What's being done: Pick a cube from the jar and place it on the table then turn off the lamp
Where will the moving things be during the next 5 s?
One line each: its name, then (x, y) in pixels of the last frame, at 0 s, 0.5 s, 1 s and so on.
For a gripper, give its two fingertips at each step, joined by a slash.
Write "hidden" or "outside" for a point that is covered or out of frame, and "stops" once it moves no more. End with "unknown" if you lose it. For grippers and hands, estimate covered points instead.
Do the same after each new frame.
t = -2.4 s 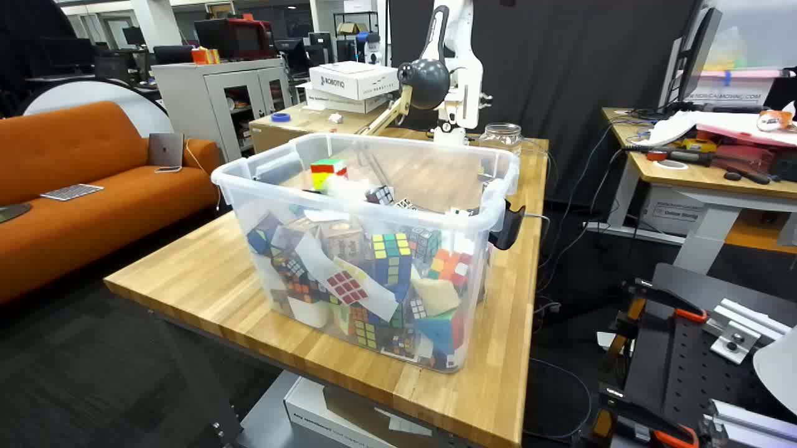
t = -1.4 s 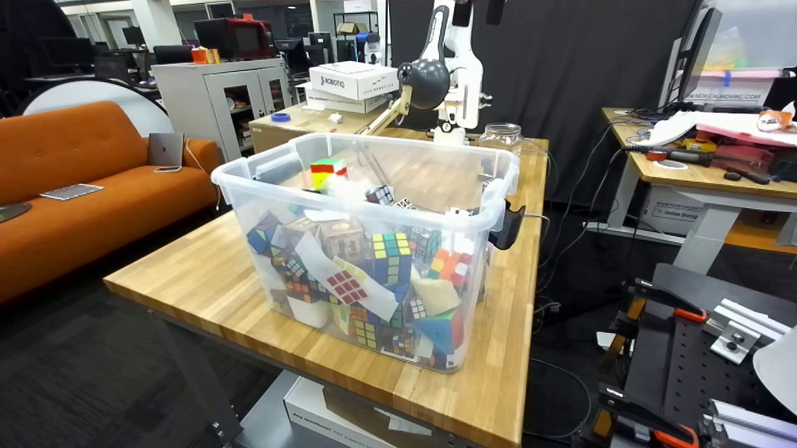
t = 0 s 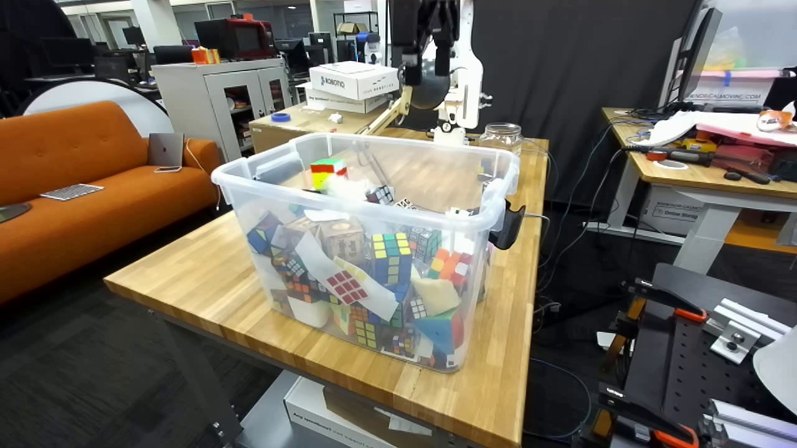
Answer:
gripper: (439, 73)/(415, 83) (439, 140)/(415, 155) (436, 154)/(409, 169) (435, 167)/(408, 183) (436, 197)/(410, 214) (436, 200)/(411, 217) (433, 198)/(408, 217) (434, 208)/(409, 229) (435, 213)/(411, 233) (434, 226)/(412, 247) (426, 230)/(412, 244)

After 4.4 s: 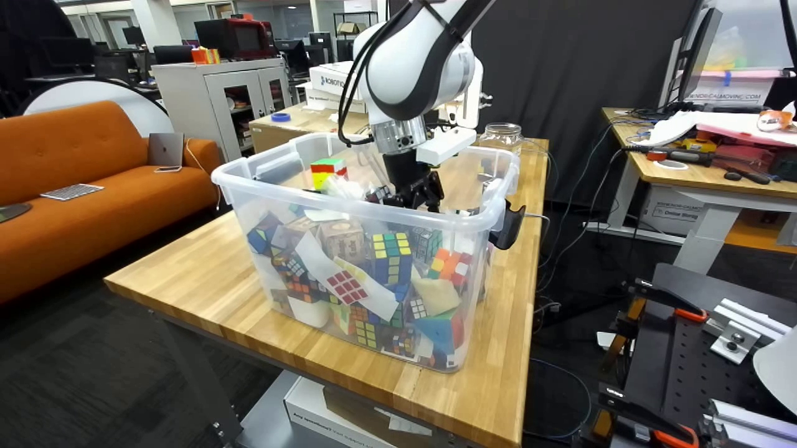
black puzzle cube with green face: (423, 244) (425, 243) (419, 217) (413, 189) (427, 131) (489, 113) (498, 123) (503, 135) (504, 149) (475, 170) (472, 186)
gripper: (434, 225)/(412, 246) (428, 230)/(413, 245) (424, 225)/(409, 239) (413, 186)/(397, 198) (432, 125)/(415, 136) (495, 106)/(472, 113) (522, 146)/(497, 152) (521, 145)/(497, 150) (512, 149)/(488, 153) (482, 172)/(461, 174) (476, 187)/(455, 190)

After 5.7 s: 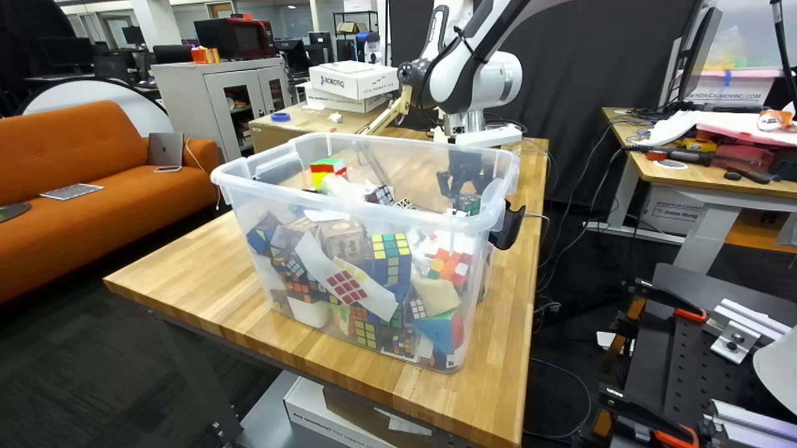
black puzzle cube with green face: (467, 207) (466, 215) (465, 224) hidden hidden hidden hidden hidden hidden hidden hidden
gripper: (478, 207)/(458, 212) (478, 209)/(459, 215) (480, 218)/(460, 223) (473, 229)/(455, 235) (475, 217)/(446, 225) (481, 190)/(451, 197) (489, 173)/(457, 178) (483, 173)/(466, 174) (474, 171)/(474, 171) stops

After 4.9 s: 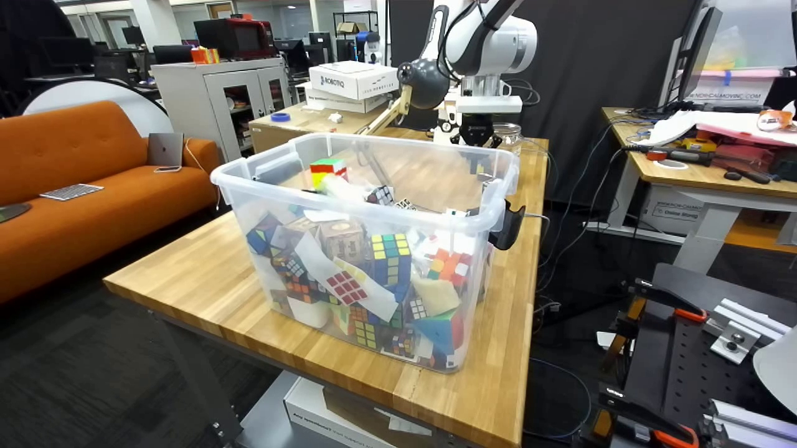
gripper: (473, 173)/(473, 173) (466, 172)/(465, 172) (469, 176)/(469, 176) (469, 177)/(469, 177) (476, 189)/(476, 189) (474, 191)/(474, 191) (476, 196)/(475, 196) (474, 200)/(474, 200) (477, 206)/(476, 206) stops

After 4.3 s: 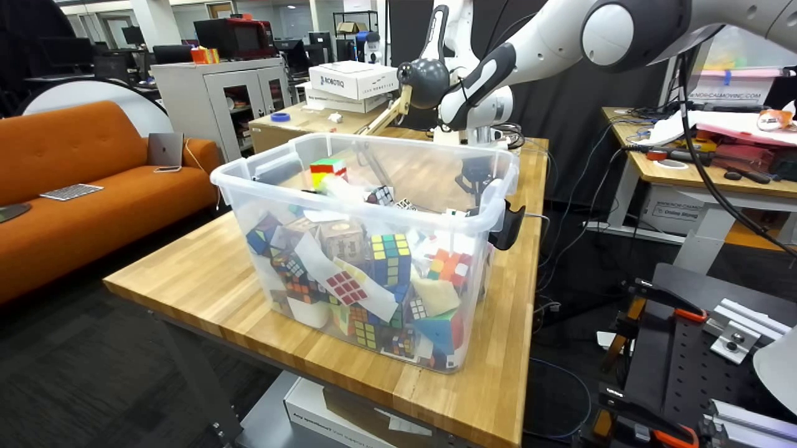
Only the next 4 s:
gripper: (478, 205)/(478, 205) (481, 206)/(481, 206) (479, 207)/(478, 207) (479, 208)/(479, 208) (479, 207)/(479, 207) (471, 182)/(470, 182) (465, 171)/(465, 171) (477, 165)/(476, 165) (495, 165)/(494, 165)

